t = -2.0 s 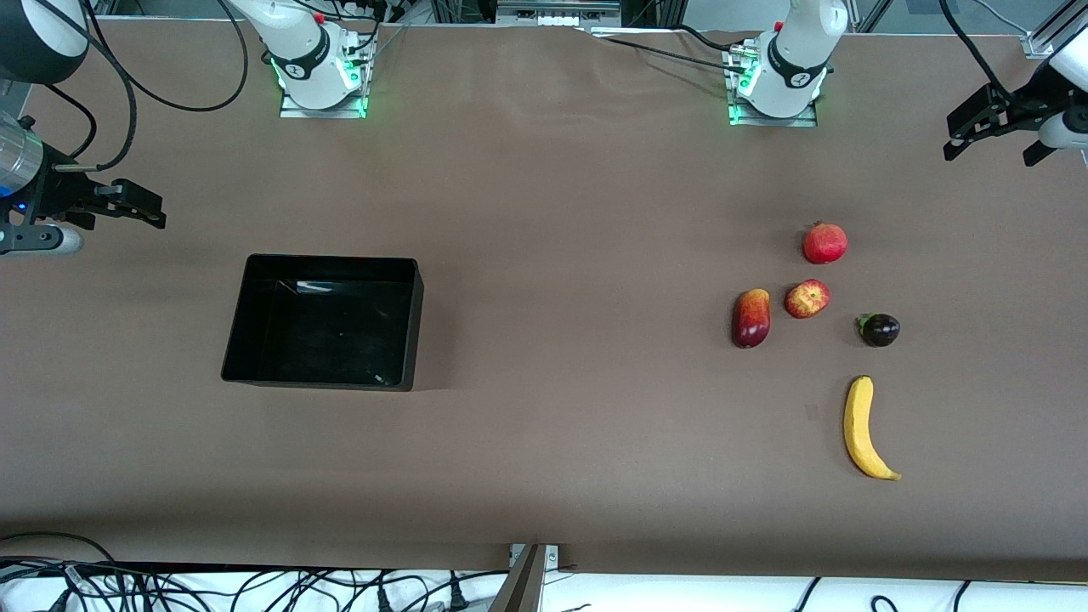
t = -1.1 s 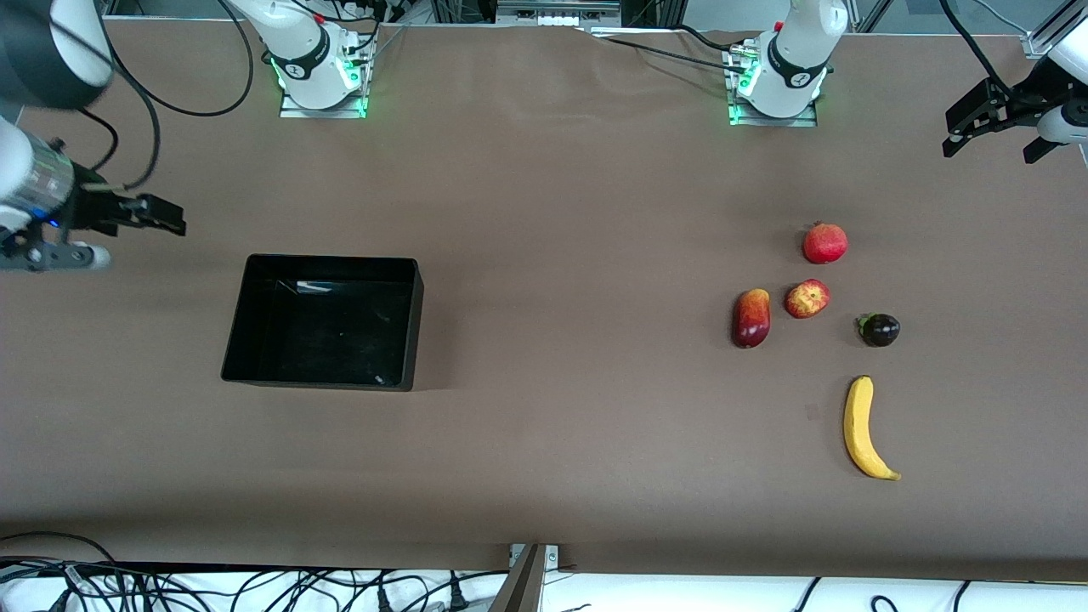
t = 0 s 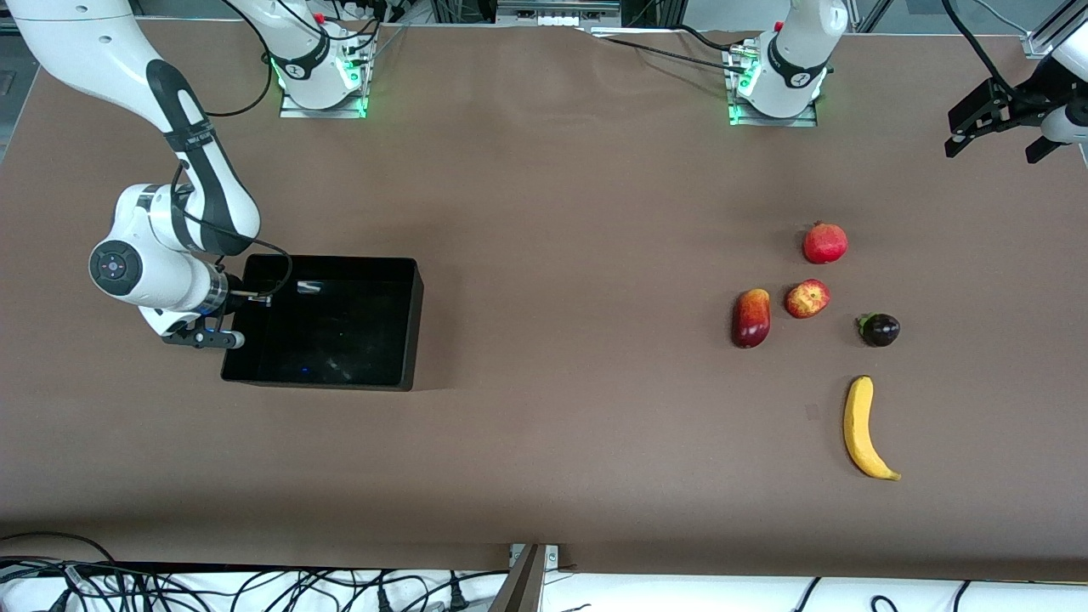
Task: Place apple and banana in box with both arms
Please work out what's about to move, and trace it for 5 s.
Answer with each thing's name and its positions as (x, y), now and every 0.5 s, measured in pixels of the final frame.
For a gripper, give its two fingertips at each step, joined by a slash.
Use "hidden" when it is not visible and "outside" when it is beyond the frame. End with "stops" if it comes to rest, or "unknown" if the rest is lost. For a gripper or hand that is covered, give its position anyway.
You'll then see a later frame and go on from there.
black box: (323, 321) (396, 309) (469, 296) (600, 288) (619, 289) stops
robot's left gripper: (948, 152)/(1023, 158) (949, 152)/(1023, 158) (946, 152)/(1021, 158) (944, 154)/(1018, 160) (908, 194)/(973, 202) (856, 261)/(910, 270) (801, 268)/(844, 285) (795, 272)/(832, 298) (788, 279)/(826, 305) (787, 286)/(817, 307) (795, 286)/(823, 305)
robot's right gripper: (251, 302)/(273, 303) (262, 296)/(264, 296) (375, 285)/(377, 285) (518, 267)/(519, 267) (530, 280)/(548, 280) (428, 276)/(481, 273) (236, 280)/(295, 283) (142, 259)/(201, 264) (119, 219)/(178, 224) stops

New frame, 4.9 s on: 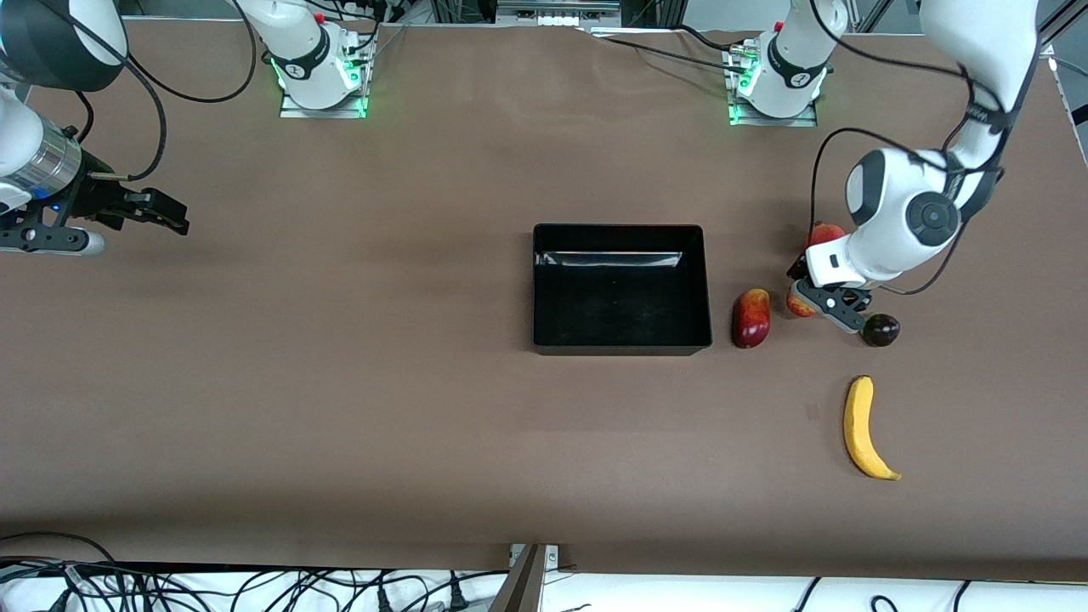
red-yellow apple: (806, 299) (748, 277) hidden hidden hidden (576, 291) stops
robot's left gripper: (793, 287)/(821, 306) (721, 261)/(753, 282) (581, 258)/(613, 268) (567, 277)/(597, 285) (601, 298)/(646, 306) (756, 313)/(803, 325) (823, 349)/(872, 358) (825, 375)/(872, 384) (841, 402)/(889, 408) (839, 405)/(866, 410) (856, 411)/(874, 416)
robot's right gripper: (124, 224)/(183, 229) (127, 224)/(186, 228) (136, 224)/(194, 227) (138, 223)/(195, 226) (141, 223)/(198, 226) (148, 228)/(205, 231) stops

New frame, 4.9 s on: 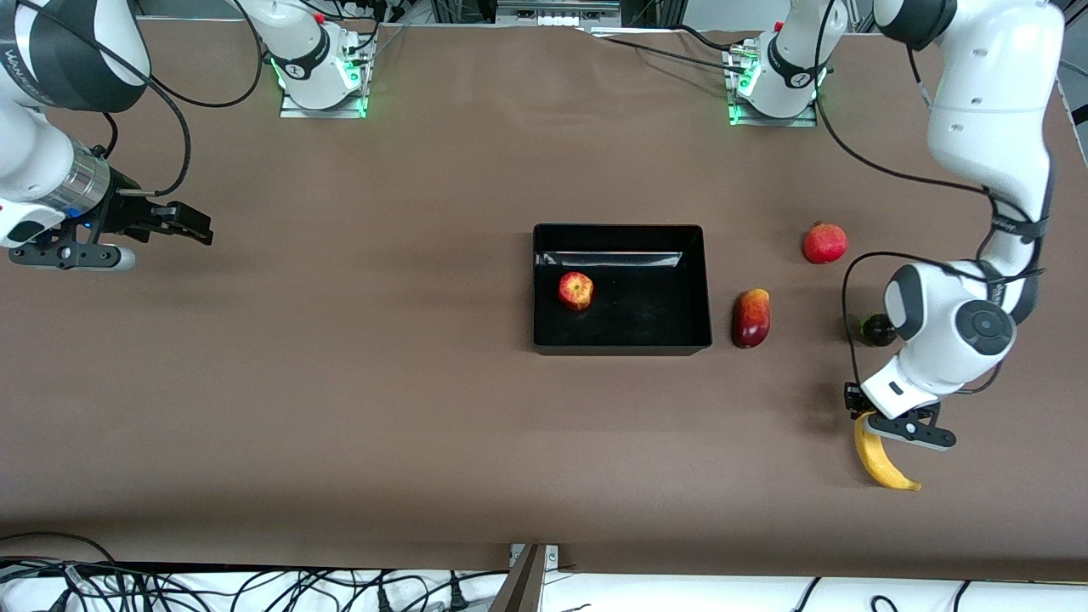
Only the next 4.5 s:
yellow banana: (879, 449) (804, 398) (730, 348) (655, 297) (630, 288) stops
robot's left gripper: (854, 414)/(872, 419) (806, 376)/(825, 384) (705, 318)/(722, 326) (649, 252)/(666, 262) (637, 246)/(649, 259) (648, 252)/(658, 266) (649, 256)/(659, 269) (651, 257)/(678, 289) (736, 232)/(780, 266) (839, 181)/(898, 207)

